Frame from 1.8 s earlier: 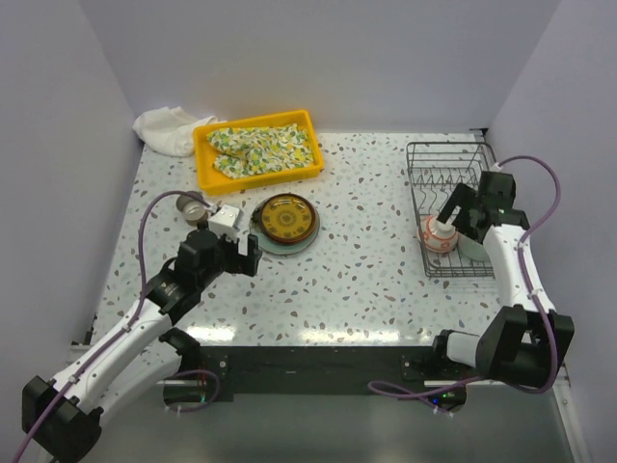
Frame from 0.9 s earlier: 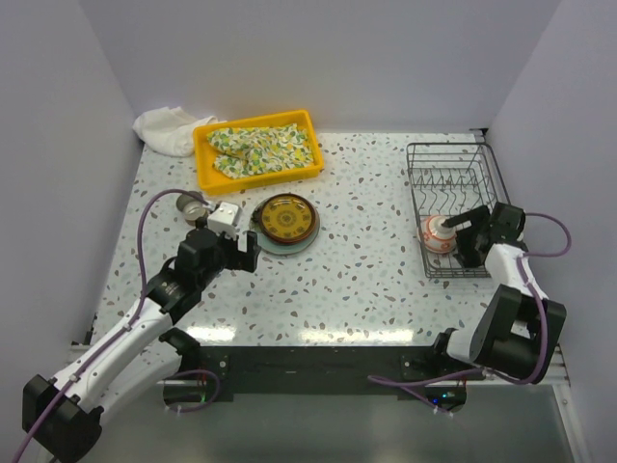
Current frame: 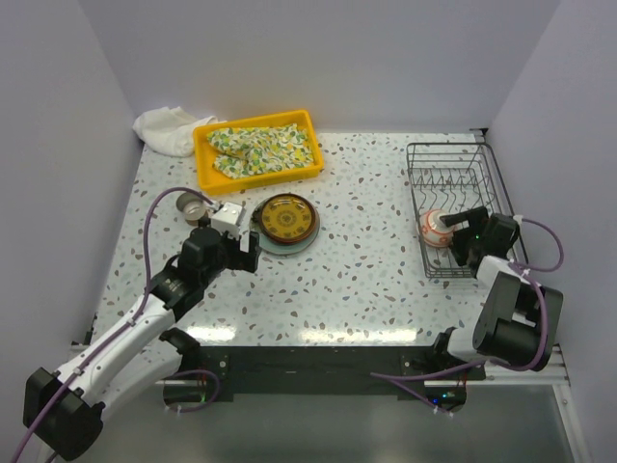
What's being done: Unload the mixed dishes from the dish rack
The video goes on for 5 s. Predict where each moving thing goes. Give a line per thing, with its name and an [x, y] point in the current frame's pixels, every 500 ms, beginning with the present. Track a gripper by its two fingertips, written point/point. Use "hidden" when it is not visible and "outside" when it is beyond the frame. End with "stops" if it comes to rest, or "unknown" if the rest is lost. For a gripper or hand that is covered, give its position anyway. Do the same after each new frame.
red and white patterned bowl: [436, 229] [436, 229] [438, 227] [442, 224] [439, 213] [410, 205] [363, 217] [332, 226] [313, 225] [301, 227] [297, 230]
robot's left gripper: [228, 237]/[260, 247] [230, 237]/[261, 248] [230, 237]/[261, 248] [230, 237]/[261, 248] [231, 238]/[262, 249] [233, 242]/[265, 251] [249, 236]/[279, 240] [248, 216]/[278, 212] [261, 206]/[289, 200] [273, 222]/[295, 216] [280, 233]/[289, 230]
robot's right gripper: [442, 218]/[450, 244] [443, 218]/[449, 241] [443, 220]/[452, 240] [446, 221]/[459, 239] [444, 202]/[468, 211] [406, 205]/[433, 197] [351, 238]/[368, 216] [328, 238]/[338, 218] [305, 239]/[307, 224] [296, 244]/[292, 232] [294, 247]/[289, 235]

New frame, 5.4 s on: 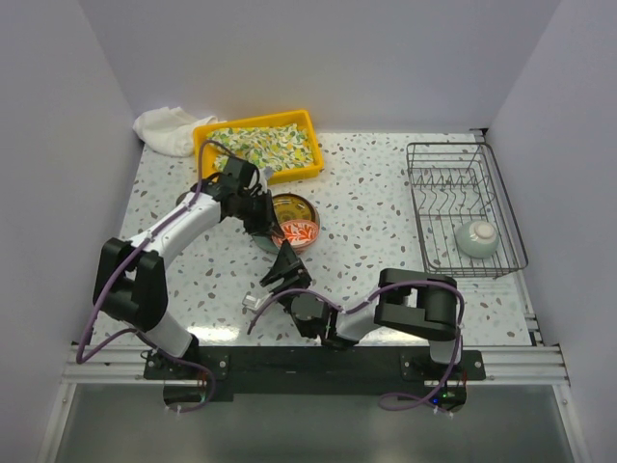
red and white patterned bowl: [295, 234] [294, 224] [286, 211] [264, 200] [239, 224] [232, 225] stops
robot's left gripper: [282, 236]/[283, 236] [282, 228]/[283, 227] [274, 210]/[274, 209] [241, 198]/[243, 197] [217, 225]/[218, 225] [210, 230]/[211, 229] [212, 229]/[213, 228] [208, 230]/[221, 220] [194, 232]/[224, 219] [196, 228]/[230, 224] [195, 228]/[229, 224]
robot's right gripper: [292, 250]/[284, 239] [294, 249]/[286, 236] [292, 258]/[286, 243] [293, 257]/[306, 234] [308, 258]/[329, 230] [327, 241]/[357, 222] [338, 247]/[368, 229] [351, 245]/[383, 228] [398, 219]/[434, 209] [454, 218]/[490, 223] [453, 228]/[485, 240]

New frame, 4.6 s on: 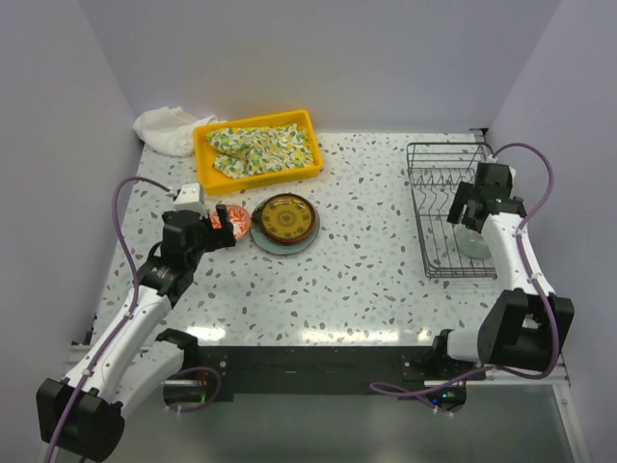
robot's right gripper: [460, 221]/[496, 232] [450, 228]/[482, 239] [450, 219]/[483, 226] [463, 237]/[495, 222] [466, 236]/[490, 213] [460, 247]/[480, 221] [461, 244]/[480, 218] [459, 240]/[478, 215] [459, 243]/[479, 218] [464, 244]/[484, 219] [464, 245]/[484, 221]

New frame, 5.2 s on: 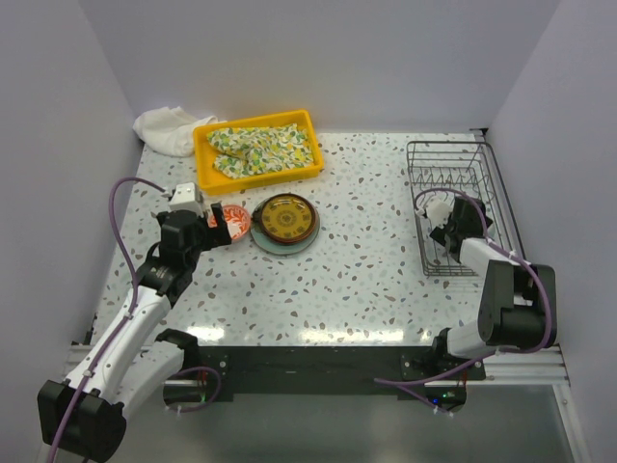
pale green bowl: hidden hidden hidden hidden hidden [362, 180] [330, 188] [313, 196] [308, 200] [297, 207] [258, 202]
robot's left gripper: [189, 228]/[224, 223] [190, 228]/[225, 223] [192, 227]/[227, 223] [199, 229]/[233, 226] [213, 220]/[246, 219] [237, 211]/[265, 209] [266, 201]/[289, 200] [288, 205]/[304, 202] [300, 207]/[302, 206] [285, 210]/[286, 210] [235, 201]/[237, 201]
robot's right gripper: [465, 241]/[482, 221] [463, 239]/[481, 222] [460, 232]/[482, 219] [459, 207]/[487, 207] [425, 187]/[450, 189] [370, 180]/[388, 180] [336, 193]/[345, 193] [324, 201]/[328, 200] [322, 204]/[325, 203] [322, 214]/[328, 210] [330, 225]/[350, 217]

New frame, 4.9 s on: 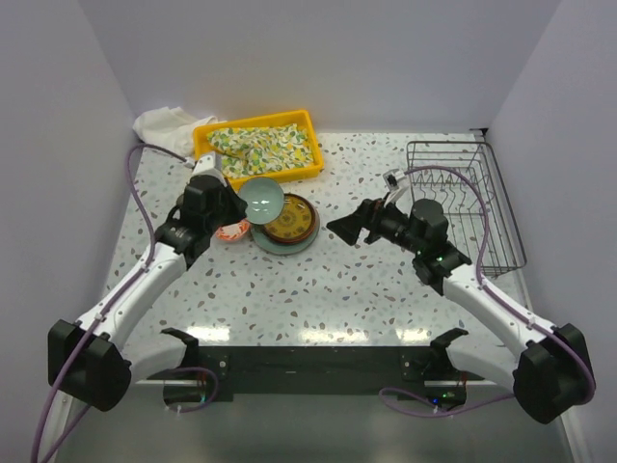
pale green bowl: [260, 201] [243, 212] [233, 218] [231, 220] stops
robot's left gripper: [243, 203]/[244, 203] [220, 217]/[221, 216] [211, 220]/[213, 219] [209, 220]/[217, 218] [206, 216]/[212, 215] [209, 226]/[210, 225] [200, 226]/[217, 221] [166, 213]/[203, 204] [149, 229]/[191, 221] [123, 267]/[163, 256] [110, 289]/[148, 277]
robot's right gripper: [328, 224]/[347, 217] [334, 233]/[357, 224] [336, 237]/[359, 227] [336, 238]/[359, 227] [335, 237]/[359, 227] [336, 239]/[359, 228] [336, 224]/[362, 213] [377, 172]/[411, 172] [466, 191]/[509, 202] [487, 256]/[531, 266] [489, 277]/[534, 283]

